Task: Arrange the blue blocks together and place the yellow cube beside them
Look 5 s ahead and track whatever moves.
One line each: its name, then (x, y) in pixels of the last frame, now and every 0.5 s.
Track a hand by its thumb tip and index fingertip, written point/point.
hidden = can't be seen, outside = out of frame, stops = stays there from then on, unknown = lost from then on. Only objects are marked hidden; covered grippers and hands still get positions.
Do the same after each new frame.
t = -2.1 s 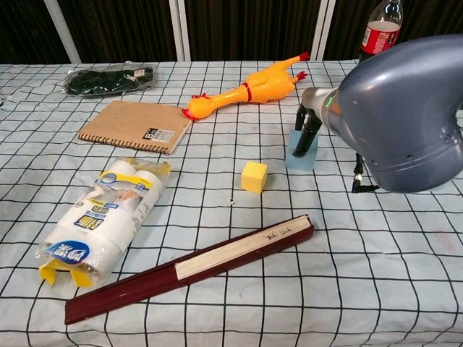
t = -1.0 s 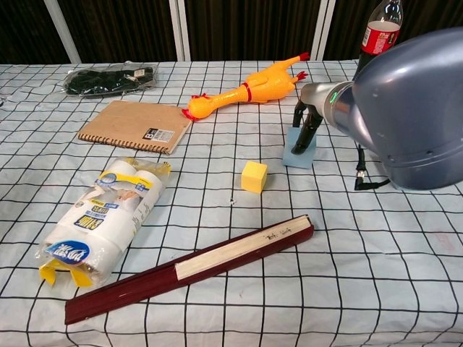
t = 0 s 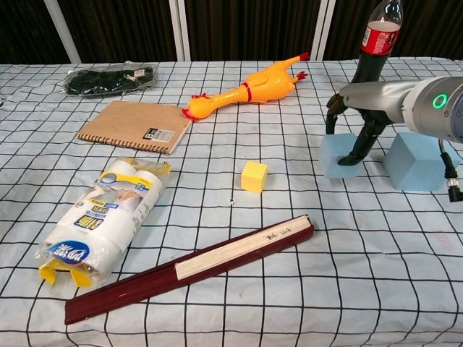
small blue block: (341, 155) (352, 162) (367, 158) (372, 159) (377, 161) (379, 164) stops
robot hand: (340, 163)/(329, 135) (352, 168)/(341, 142) (367, 163)/(355, 137) (372, 164)/(361, 139) (377, 166)/(366, 141) (378, 169)/(367, 143) (379, 170)/(368, 144) (381, 170)/(369, 145) stops

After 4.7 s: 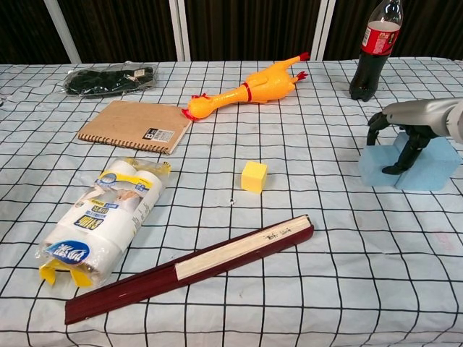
yellow cube: (254, 177) (254, 177) (254, 177) (254, 177) (254, 177) (254, 177) (254, 177) (254, 177) (256, 176) (259, 176) (270, 163)
robot hand: (384, 171)/(370, 145) (383, 169)/(366, 145) (379, 167)/(359, 140) (347, 162)/(324, 128) (289, 177)/(275, 140) (265, 183)/(259, 153) (253, 185)/(253, 160) (248, 185)/(250, 161) (251, 183)/(253, 161) (254, 183)/(256, 162) (266, 170)/(266, 148)

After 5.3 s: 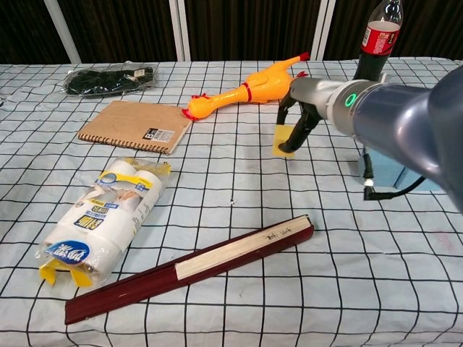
yellow cube: (285, 141) (330, 142) (335, 156) (340, 161) (344, 165) (348, 166) stops
robot hand: (281, 147)/(279, 125) (326, 148)/(323, 127) (332, 162)/(328, 142) (338, 167)/(332, 147) (343, 171)/(337, 151) (347, 171)/(340, 153) (349, 173)/(338, 158) (347, 173)/(335, 157) (339, 172)/(324, 151) (339, 182)/(321, 160) (345, 184)/(331, 167)

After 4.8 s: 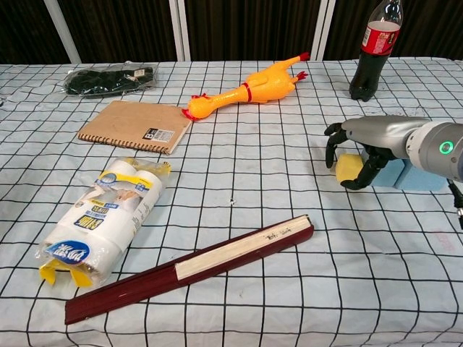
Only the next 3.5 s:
yellow cube: (349, 168) (349, 168) (352, 168) (355, 168) stops
robot hand: (343, 184)/(328, 166) (347, 186)/(334, 169) (351, 184)/(337, 168) (355, 184)/(340, 168) (353, 184)/(339, 167) (350, 163)/(329, 133) (371, 111)/(351, 72) outside

